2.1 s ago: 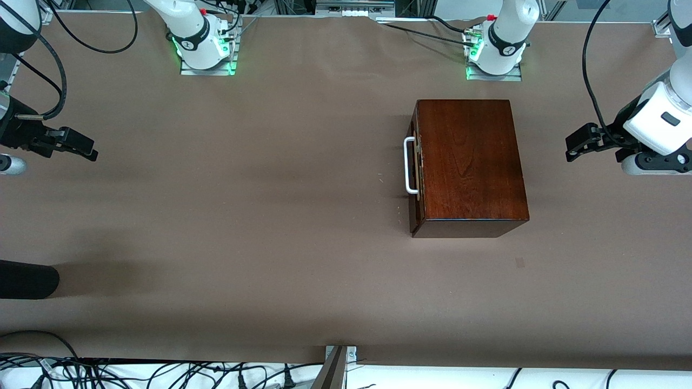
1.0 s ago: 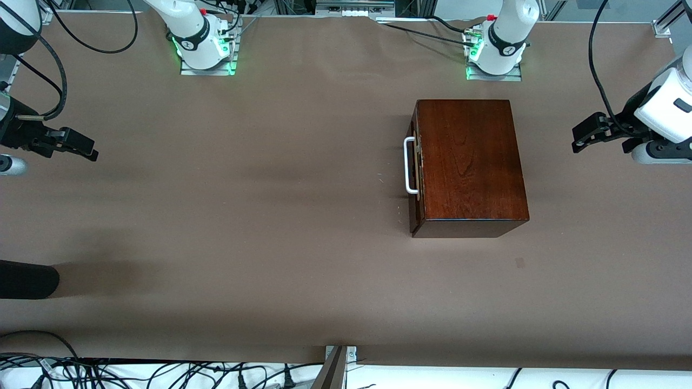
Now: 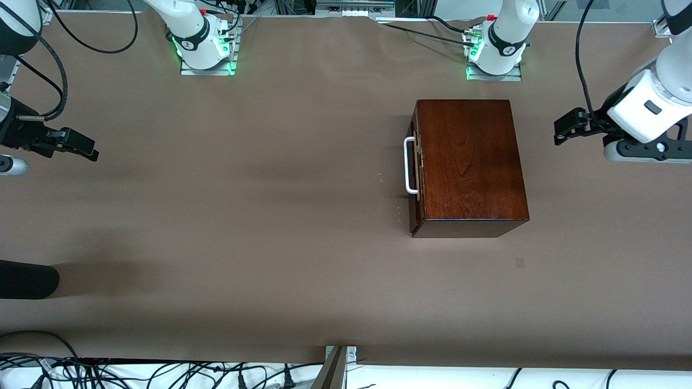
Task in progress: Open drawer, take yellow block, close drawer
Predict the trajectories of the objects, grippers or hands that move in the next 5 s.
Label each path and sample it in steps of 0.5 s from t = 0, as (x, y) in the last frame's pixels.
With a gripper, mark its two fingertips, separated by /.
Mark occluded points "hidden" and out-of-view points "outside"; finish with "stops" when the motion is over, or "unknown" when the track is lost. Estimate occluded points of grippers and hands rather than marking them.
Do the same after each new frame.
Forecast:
robot's left gripper: (557, 140)/(602, 142) (496, 128)/(541, 133) (412, 111)/(452, 113) (372, 127)/(407, 125) (371, 142)/(403, 139) (372, 154)/(404, 151) (375, 164)/(406, 161) (379, 169)/(409, 166) (380, 170)/(410, 167) (378, 170)/(408, 168) (373, 171)/(403, 169)

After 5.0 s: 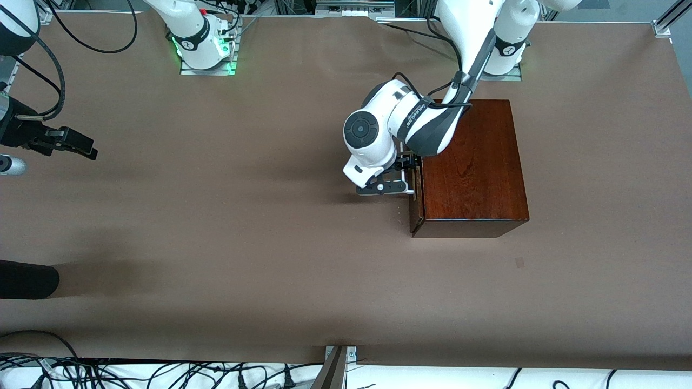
wooden drawer with white handle: (446, 166) (441, 166) (434, 166) (426, 166) (419, 166) (413, 166) (408, 166) stops
yellow block: hidden hidden (422, 155) (418, 154) (411, 153) (405, 153) (400, 152) stops
robot's left gripper: (374, 171)/(404, 169) (371, 171)/(400, 169) (365, 169)/(395, 167) (352, 162)/(382, 161) (344, 162)/(374, 160) (342, 161)/(371, 160) (338, 161)/(367, 159) (333, 157)/(362, 155) (333, 149)/(362, 147) (332, 136)/(362, 133) (357, 123)/(393, 119)

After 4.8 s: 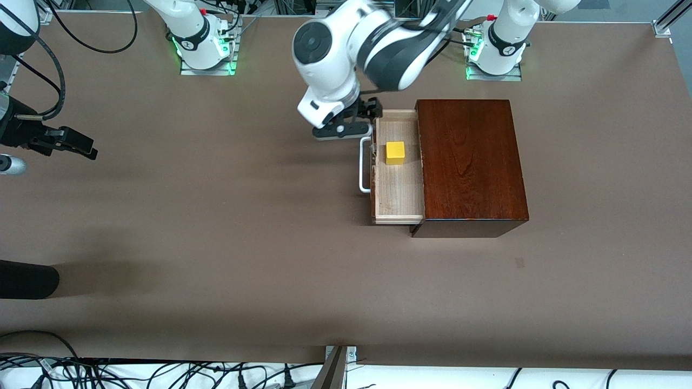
yellow block: (395, 152) (395, 152) (395, 152) (395, 152) (395, 152) (395, 152) (395, 152) (395, 152) (395, 152) (375, 141) (289, 180)
robot's left gripper: (338, 123)/(371, 120) (395, 130)/(435, 125) (507, 130)/(551, 127) (567, 108)/(614, 103) (576, 114)/(620, 109) (584, 116)/(627, 111) (581, 120)/(624, 116) (577, 125)/(620, 121) (578, 130)/(621, 126) stops
robot's right gripper: (53, 152)/(94, 156) (59, 154)/(99, 157) (126, 144)/(159, 161) (234, 126)/(255, 154) (331, 103)/(340, 133) (386, 109)/(389, 138) (392, 126)/(394, 153) (392, 134)/(395, 160) (393, 143)/(395, 159) (373, 131)/(377, 149) (280, 172)/(293, 188)

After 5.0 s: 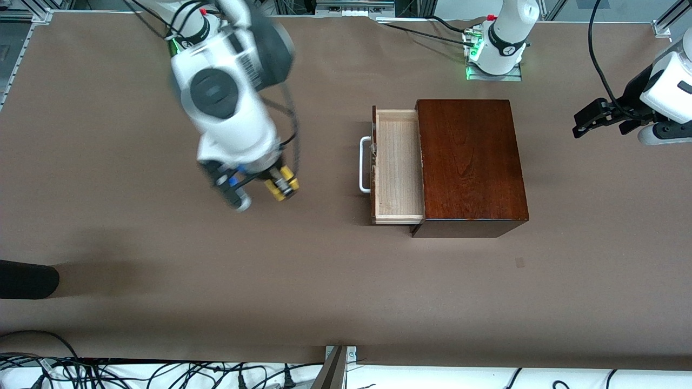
yellow block: (281, 184) (226, 222) (228, 245) (230, 257) stops
robot's left gripper: (576, 134)/(619, 130) (577, 143)/(620, 139) (578, 143)/(620, 139) (571, 142)/(614, 139) (556, 138)/(599, 137) (529, 143)/(569, 144) (466, 141)/(502, 127) (392, 149)/(417, 122) (353, 171)/(368, 141) (337, 157)/(343, 141) (344, 152)/(344, 152)
robot's right gripper: (270, 177)/(283, 193) (210, 223)/(228, 230) (220, 251)/(237, 252) (220, 258)/(237, 257) (214, 258)/(242, 256) (191, 253)/(223, 253) (117, 223)/(155, 227) (63, 181)/(104, 184) (49, 156)/(90, 158) (54, 143)/(96, 145) (59, 143)/(100, 146)

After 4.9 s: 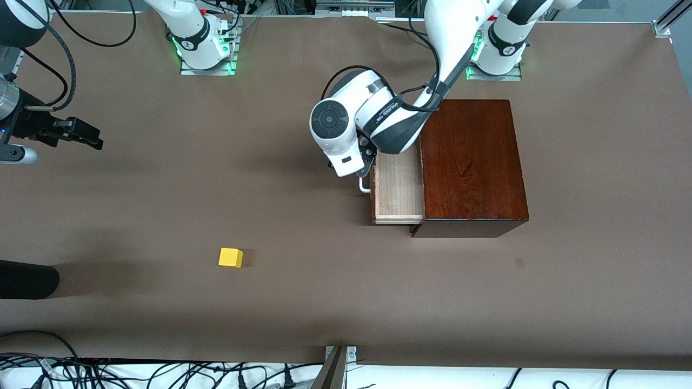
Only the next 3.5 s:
wooden drawer with white handle: (402, 166) (407, 166) (418, 166) (438, 166) (448, 166) stops
robot's left gripper: (343, 151)/(343, 151) (356, 161)/(356, 160) (369, 162)/(369, 161) (385, 164)/(385, 164) (399, 170)/(399, 169) (394, 172)/(399, 160) (425, 160)/(450, 129) (508, 142)/(545, 122)

